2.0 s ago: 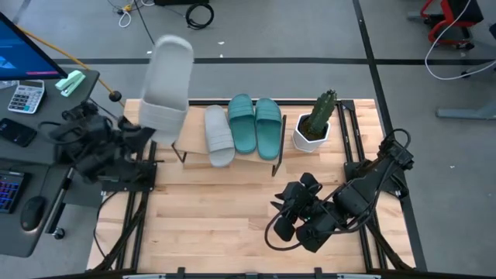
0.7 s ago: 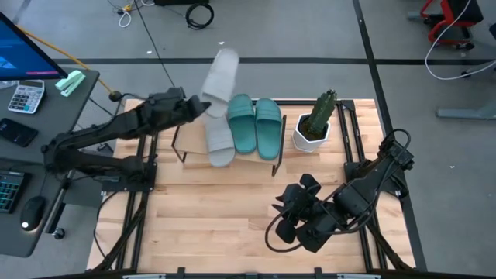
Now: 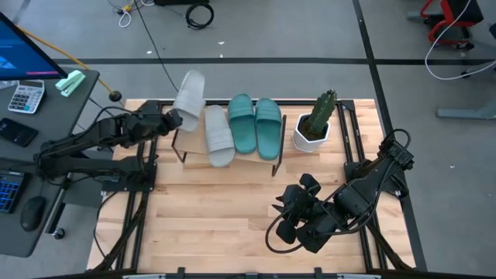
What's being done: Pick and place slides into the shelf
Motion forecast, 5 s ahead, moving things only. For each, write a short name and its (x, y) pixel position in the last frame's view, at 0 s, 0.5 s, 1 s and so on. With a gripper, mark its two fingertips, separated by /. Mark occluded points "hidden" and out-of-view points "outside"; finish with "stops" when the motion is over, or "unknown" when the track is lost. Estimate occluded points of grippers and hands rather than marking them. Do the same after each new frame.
white slide sandal: (189, 101) (191, 115) (190, 126) (201, 132) (201, 130) (201, 128) (201, 129) (202, 133) (203, 136) stops
white slide sandal: (219, 136) (219, 136) (219, 136) (232, 143) stops
teal slide sandal: (243, 123) (243, 123) (243, 123) (253, 128) stops
teal slide sandal: (268, 129) (268, 129) (268, 129) (279, 132) stops
wooden shelf with black frame: (229, 137) (229, 137) (229, 137) (240, 140) stops
robot's left gripper: (181, 118)/(182, 118) (180, 131)/(181, 130) (181, 141)/(182, 141) (191, 151)/(193, 151) (192, 150)/(193, 150) (194, 150)/(196, 149) (194, 147)/(195, 147) (194, 152)/(195, 151) (197, 157)/(200, 156) (192, 158)/(198, 156) (194, 158)/(203, 156)

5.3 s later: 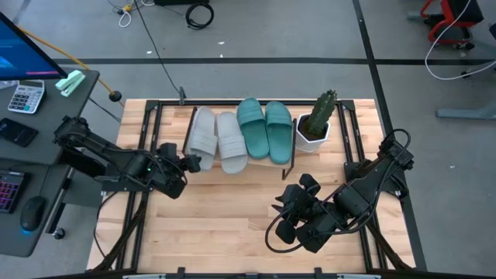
robot's left gripper: (196, 158)/(202, 157) (195, 162)/(201, 161) (195, 166)/(205, 166) (197, 165)/(199, 165) (198, 164)/(200, 164) (200, 164)/(202, 164) (193, 166)/(201, 167) (189, 168)/(202, 170) (181, 161)/(193, 162) (169, 136)/(180, 133) (177, 116)/(190, 115)
robot's right gripper: (272, 205)/(276, 198) (272, 205)/(276, 198) (272, 205)/(276, 198) (272, 205)/(276, 198) (272, 205)/(276, 198) (272, 204)/(276, 198) (272, 205)/(276, 198) (272, 205)/(276, 198) (271, 204)/(275, 197) (268, 196)/(271, 188) (265, 198)/(268, 191)

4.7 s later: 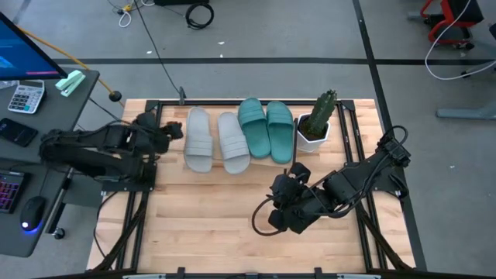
robot's left gripper: (170, 127)/(181, 123) (183, 118)/(196, 117) (191, 117)/(201, 117) (195, 116)/(198, 116) (186, 118)/(186, 118) (190, 120)/(190, 120) (197, 121)/(197, 121) (188, 121)/(188, 121) (186, 133)/(186, 133) (189, 141)/(189, 141) (194, 142)/(194, 142)
robot's right gripper: (267, 195)/(270, 188) (263, 201)/(266, 194) (261, 203)/(264, 197) (261, 203)/(264, 196) (261, 202)/(264, 195) stops

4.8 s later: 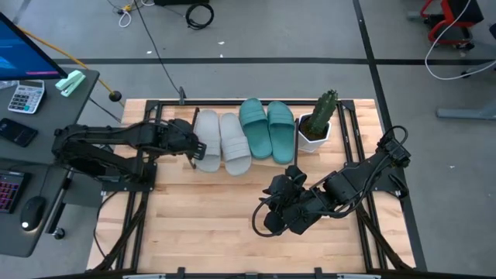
robot's left gripper: (194, 142)/(194, 143) (190, 138)/(191, 139) (194, 141)/(195, 142) (202, 170)/(203, 172) (198, 183)/(198, 187) stops
robot's right gripper: (260, 199)/(263, 192) (261, 198)/(264, 191) (268, 192)/(271, 185) (268, 186)/(267, 176) (271, 172)/(269, 164) (264, 161)/(263, 153) (261, 161)/(259, 153) (260, 160)/(260, 159) (256, 160)/(256, 159) (254, 164)/(254, 163) (256, 172)/(254, 164)

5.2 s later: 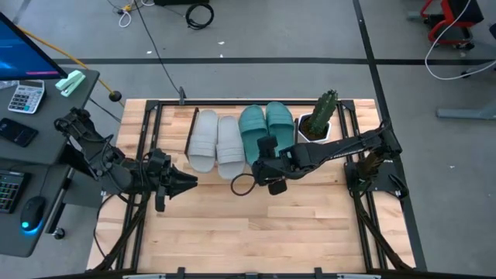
robot's left gripper: (197, 179)/(197, 184) (197, 172)/(198, 177) (199, 164)/(199, 168) (214, 154)/(214, 154) (220, 144)/(220, 144) (219, 131)/(219, 131) (206, 117)/(206, 118) (202, 105)/(203, 106) (201, 99)/(201, 100) stops
robot's right gripper: (261, 169)/(259, 159) (277, 168)/(276, 158) (284, 186)/(284, 185) (319, 167)/(319, 166) (317, 177)/(317, 177) (300, 171)/(300, 171) (301, 153)/(301, 153) (313, 142)/(313, 142) (325, 140)/(325, 140) (320, 146)/(320, 146) (317, 152)/(317, 152)

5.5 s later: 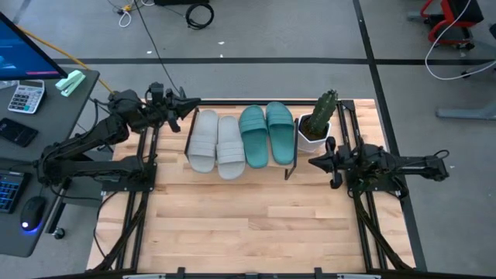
robot's left gripper: (201, 100)/(201, 100) (202, 106)/(202, 106) (203, 121)/(203, 121) (188, 134)/(188, 134) (184, 145)/(184, 145) (186, 148)/(186, 148) (181, 148)/(181, 148) (188, 152)/(188, 152) (193, 160)/(193, 160) stops

